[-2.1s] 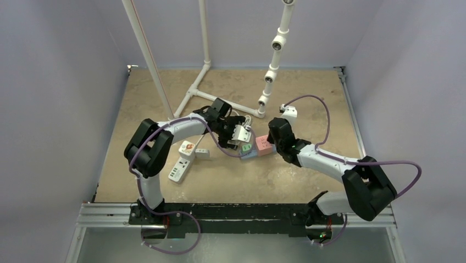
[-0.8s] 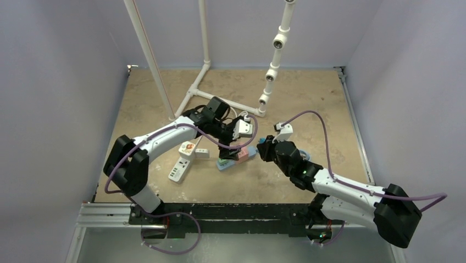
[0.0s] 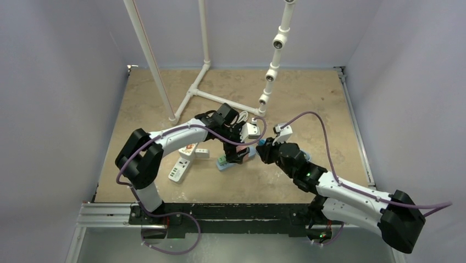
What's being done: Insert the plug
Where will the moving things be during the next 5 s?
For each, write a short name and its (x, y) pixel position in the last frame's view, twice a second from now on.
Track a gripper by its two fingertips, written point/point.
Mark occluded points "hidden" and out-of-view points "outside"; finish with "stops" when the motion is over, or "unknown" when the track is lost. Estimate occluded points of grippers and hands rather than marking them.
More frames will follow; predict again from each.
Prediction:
blue cube plug: (263, 145) (251, 142) (239, 138) (236, 134) (234, 130) (240, 126) (247, 122) (264, 116) (278, 111) (280, 111) (283, 112)
pink cube adapter: (239, 152) (239, 152) (239, 152) (239, 152) (239, 152) (239, 152) (239, 152) (239, 152) (239, 153) (239, 159) (238, 162)
robot's left gripper: (240, 144)/(242, 163) (238, 132)/(237, 157) (235, 124)/(232, 150) (235, 118)/(235, 144) (236, 123)/(236, 138) (236, 123)/(236, 140) (234, 127)/(236, 152) (238, 141)/(240, 162) (241, 146)/(242, 164) (247, 152)/(240, 167) (246, 162)/(232, 174)
robot's right gripper: (257, 147)/(260, 146) (253, 133)/(255, 132) (232, 142)/(234, 140) (228, 132)/(229, 130) (226, 131)/(228, 130) (229, 133)/(231, 131) (244, 117)/(246, 115) (264, 115)/(267, 113) (275, 110)/(278, 109) (278, 110)/(281, 109) (279, 112)/(282, 110)

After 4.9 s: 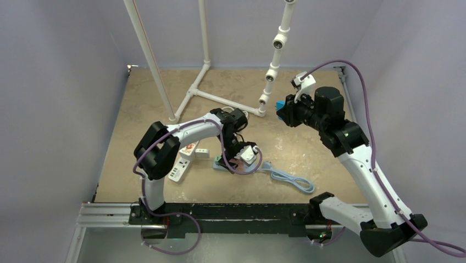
blue cube plug: (282, 110) (283, 114) (281, 115) (276, 117) (265, 119) (254, 131) (247, 141) hidden hidden hidden hidden
small green adapter: (221, 159) (221, 156) (223, 152) stops
robot's left gripper: (246, 160)/(234, 173) (246, 161)/(231, 170) (246, 161)/(230, 170) (249, 149)/(231, 162) (224, 123)/(219, 148) (205, 126)/(209, 147) (202, 130)/(210, 146) (199, 129)/(208, 143) (192, 128)/(202, 141) (186, 128)/(198, 141) (185, 131)/(197, 143)
robot's right gripper: (278, 111)/(282, 109) (279, 116)/(282, 114) (278, 116)/(281, 115) (274, 116)/(276, 115) (261, 118)/(263, 116) (245, 138)/(247, 136) (242, 150)/(243, 147) (244, 148)/(245, 145) (244, 151)/(245, 148) stops

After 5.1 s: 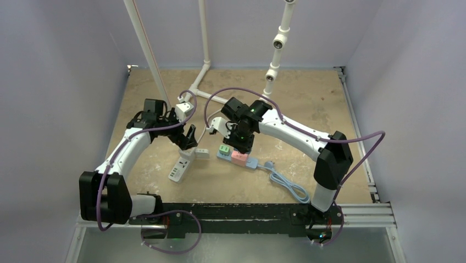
robot's left gripper: (185, 131)/(197, 144) (184, 131)/(196, 144) (183, 131)/(196, 144) (182, 133)/(195, 146) (182, 134)/(195, 147) (182, 134)/(194, 147) (182, 135)/(194, 149) (182, 141)/(192, 156) (183, 141)/(192, 156) (194, 130)/(200, 147) (197, 135)/(200, 154)

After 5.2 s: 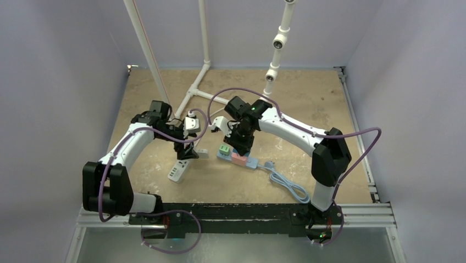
light blue power strip: (237, 159) (237, 159) (237, 159) (237, 159) (237, 159) (237, 159) (237, 159) (238, 159) (240, 163) (241, 171) (242, 174)
pink cube adapter: (240, 154) (240, 154) (240, 154) (240, 154) (240, 154) (240, 154) (240, 154) (241, 154) (243, 156) (246, 162) (247, 164)
small green adapter: (224, 150) (224, 150) (224, 150) (224, 150) (224, 150) (224, 150) (224, 150) (226, 148) (227, 151) (229, 160) hidden
robot's left gripper: (198, 137)/(199, 157) (198, 140)/(198, 160) (199, 142)/(197, 163) (199, 143)/(197, 164) (198, 144)/(197, 165) (198, 145)/(196, 165) (201, 141)/(199, 162) (221, 137)/(217, 157) (230, 133)/(225, 153) (229, 143)/(223, 163) (237, 146)/(232, 168)

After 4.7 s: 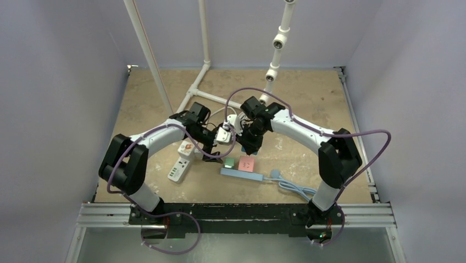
blue cube plug: (250, 148) hidden hidden hidden hidden (250, 152) (255, 146) (264, 135) (272, 129) (275, 128) (278, 128)
small green adapter: (229, 163) hidden hidden (234, 164) (234, 162) (233, 158) (232, 155) (232, 154) hidden hidden (226, 161)
robot's left gripper: (229, 143)/(224, 163) (239, 147)/(234, 169) (236, 165)/(226, 184) (232, 173)/(228, 179) (232, 169)/(230, 172) (226, 165)/(223, 167) (231, 154)/(228, 157) (229, 152)/(223, 171) (246, 131)/(245, 150) (245, 157)/(236, 168) (247, 159)/(238, 170)
robot's right gripper: (247, 154)/(247, 151) (248, 152)/(249, 150) (261, 139)/(263, 137) (260, 139)/(262, 136) (257, 142)/(259, 140) (248, 153)/(250, 151) (247, 162)/(249, 160) (256, 141)/(259, 140) (271, 125)/(274, 124) stops

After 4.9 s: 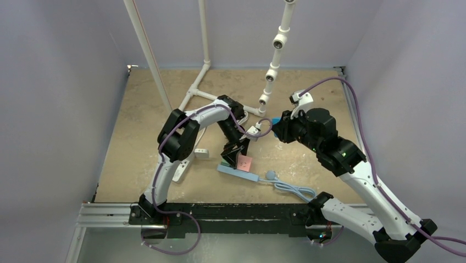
light blue power strip: (238, 173) (238, 174) (239, 174) (240, 161) (239, 154) stops
blue cube plug: (278, 128) (279, 129) (280, 130) (279, 132) (277, 136) (270, 142) (261, 148) (260, 150) (261, 151) (261, 145) (262, 136)
pink cube adapter: (244, 163) (243, 166) (242, 169) (246, 153) (243, 149) hidden hidden hidden (241, 148) stops
small green adapter: (226, 161) hidden hidden hidden hidden hidden hidden hidden (226, 144) stops
robot's left gripper: (246, 158)/(237, 169) (247, 164)/(238, 176) (246, 157)/(237, 175) (247, 135)/(241, 152) (243, 141)/(236, 156) (242, 140)/(235, 158) (241, 141)/(235, 161) (237, 124)/(239, 147) (239, 135)/(236, 156) (240, 136)/(234, 155) (243, 145)/(238, 156)
robot's right gripper: (272, 126)/(275, 125) (273, 129)/(276, 128) (274, 128)/(277, 127) (276, 130)/(279, 129) (274, 131)/(277, 130) (260, 143)/(263, 143) (254, 152)/(257, 151) (254, 152)/(256, 152) (255, 151)/(258, 151) (256, 147)/(259, 146) (257, 137)/(259, 135)

